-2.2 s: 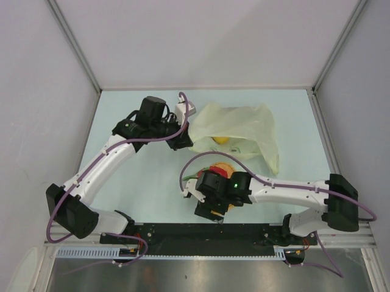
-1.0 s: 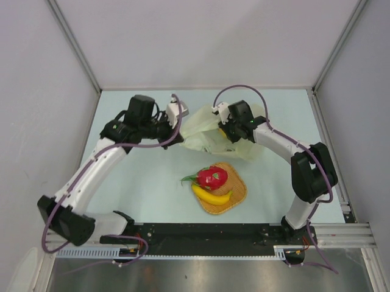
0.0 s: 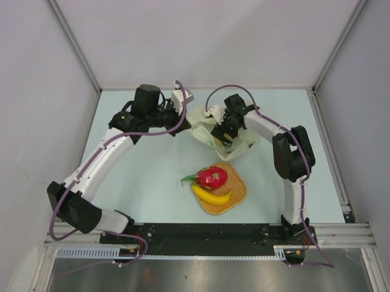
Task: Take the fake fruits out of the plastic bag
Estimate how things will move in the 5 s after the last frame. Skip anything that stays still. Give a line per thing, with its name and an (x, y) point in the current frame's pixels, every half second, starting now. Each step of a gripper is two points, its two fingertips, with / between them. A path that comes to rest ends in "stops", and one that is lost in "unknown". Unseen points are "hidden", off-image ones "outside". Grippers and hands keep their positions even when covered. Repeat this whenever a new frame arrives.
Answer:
yellow lemon: (222, 138) hidden hidden hidden (225, 151) (233, 175) hidden hidden hidden (231, 176) (232, 175)
robot's left gripper: (191, 126)/(191, 126) (191, 126)/(191, 126) (191, 126)/(191, 126) (192, 126)/(192, 126) (193, 129)/(193, 129) (200, 133)/(200, 133) stops
robot's right gripper: (225, 144)/(233, 129) (215, 141)/(225, 127) (209, 144)/(217, 133) (211, 141)/(218, 129) (223, 161)/(229, 146) (236, 192)/(240, 176) (235, 180)/(242, 167) (230, 179)/(238, 167) (226, 182)/(235, 167) (230, 179)/(240, 164) (227, 139)/(237, 132)

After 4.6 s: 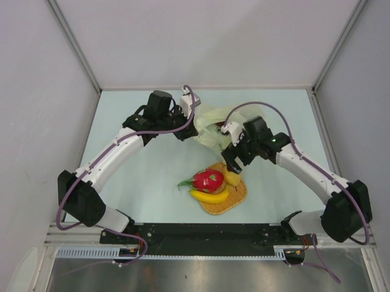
pale green plastic bag: (229, 128) (227, 130) (229, 129) (226, 133) (224, 136) (225, 135) (228, 131) (232, 127) (231, 125) (228, 125) (226, 126)
robot's left gripper: (198, 133)/(198, 133) (198, 133)/(198, 133) (197, 132)/(197, 132) (194, 134)/(194, 134) (183, 158)/(183, 158) (190, 138)/(190, 138) (192, 134)/(192, 134) (194, 131)/(194, 131) (192, 135)/(192, 135) stops
robot's right gripper: (228, 169)/(240, 154) (225, 138)/(232, 133) (223, 128)/(228, 127) (254, 111)/(263, 112) (231, 133)/(240, 131) (221, 131)/(233, 123) (225, 132)/(228, 131) (245, 114)/(252, 112) (222, 121)/(232, 116) (223, 124)/(236, 119) (220, 119)/(229, 114)

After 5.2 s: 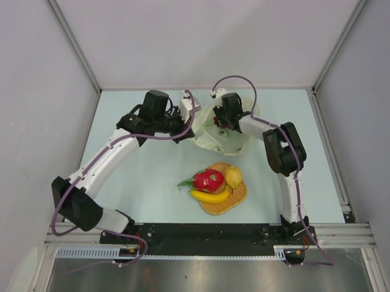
large bunch of dark red grapes: (224, 120) (224, 125) (219, 127) (222, 127) (222, 133) (215, 139) hidden hidden (228, 133) (224, 147) (234, 176)
robot's left gripper: (194, 135)/(194, 135) (193, 134)/(193, 134) (192, 137)/(192, 137) (187, 140)/(187, 140) (188, 140)/(188, 140) (178, 145)/(178, 145) (178, 141)/(178, 141) (177, 139)/(177, 139) (177, 132)/(177, 132) (185, 128)/(185, 128) (189, 127)/(189, 127)
robot's right gripper: (220, 119)/(225, 116) (223, 121)/(223, 121) (220, 125)/(220, 125) (223, 123)/(223, 123) (223, 128)/(223, 128) (212, 136)/(221, 129) (213, 145)/(221, 133) (217, 135)/(218, 133) (221, 121)/(221, 121) (219, 139)/(219, 139) (231, 169)/(231, 169)

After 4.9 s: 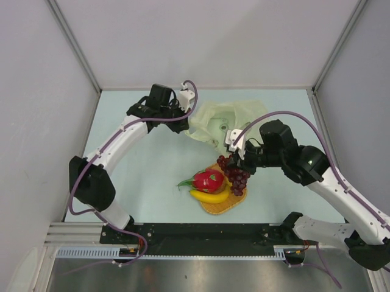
pale green plastic bag: (227, 125) (228, 126) (230, 126) (230, 128) (230, 129) (230, 130) (231, 131) (233, 132) (235, 133) (232, 126) (228, 119)
large bunch of dark red grapes: (234, 174) (234, 183) (229, 189) (226, 191) stops
robot's left gripper: (188, 128)/(188, 128) (187, 128)/(187, 128) (187, 129)/(187, 129) (185, 133)/(185, 133) (187, 135)/(187, 135) (188, 136)/(188, 136) (195, 140)/(195, 140) (199, 140)/(199, 140) (204, 144)/(204, 144) stops
robot's right gripper: (227, 164)/(227, 164) (231, 181)/(231, 181) (222, 185)/(222, 185) (214, 189)/(214, 189) (214, 197)/(214, 193) (216, 200)/(216, 187) (221, 137)/(226, 133) (250, 124)/(255, 122) (242, 127)/(248, 124) (246, 125)/(255, 122) (244, 109)/(248, 108)

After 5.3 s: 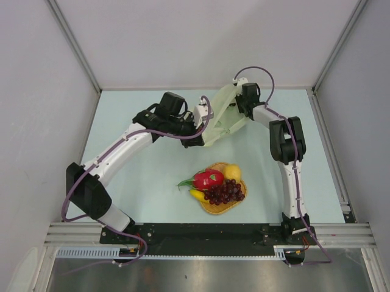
pale green plastic bag: (225, 116) (227, 124) (222, 138) (219, 142) (219, 140) (220, 136) (221, 133) (220, 128) (218, 125) (209, 126) (198, 129)
small cluster of dark red grapes: (233, 105) (239, 120) (234, 136) hidden (236, 131) (236, 129) (235, 127) hidden hidden hidden (208, 122)
robot's left gripper: (204, 144)/(204, 144) (195, 138)/(195, 138) (194, 146)/(194, 146) (183, 149)/(183, 149) (175, 156)/(175, 156) (178, 159)/(178, 159) (183, 154)/(183, 154) (189, 149)/(189, 149) (189, 145)/(189, 145) (190, 148)/(190, 148) (183, 154)/(183, 154)
robot's right gripper: (243, 106)/(243, 106) (254, 111)/(254, 111) (233, 128)/(241, 125) (235, 142)/(245, 137) (241, 133)/(252, 129) (246, 139)/(257, 136) (236, 125)/(247, 121) (226, 114)/(237, 111) (223, 123)/(232, 120) (228, 114)/(238, 112) (213, 124)/(224, 122)

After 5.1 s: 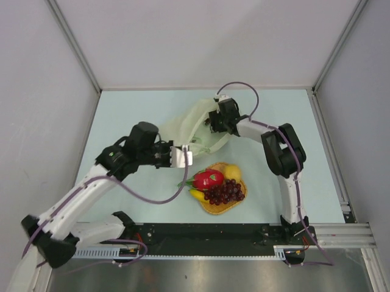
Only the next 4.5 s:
pale green plastic bag: (196, 129) (187, 138) (181, 140) (181, 140) (181, 140) (178, 143) (176, 149) (181, 145) (191, 137) (208, 134)
small cluster of dark red grapes: (208, 122) hidden hidden hidden (188, 125) (189, 125) hidden hidden hidden hidden
robot's left gripper: (180, 155)/(180, 155) (174, 170)/(174, 170) (174, 177)/(174, 177) (172, 178)/(172, 178) (172, 171)/(172, 171) (154, 175)/(154, 175) (153, 183)/(153, 183) (150, 161)/(150, 161) (163, 168)/(163, 168) (182, 152)/(182, 152)
robot's right gripper: (211, 129)/(221, 127) (197, 132)/(208, 129) (186, 127)/(193, 125) (189, 129)/(189, 129) (190, 127)/(190, 127) (185, 146)/(187, 144) (176, 143)/(182, 139) (178, 156)/(181, 153) (215, 132)/(220, 131) (218, 136)/(223, 134)

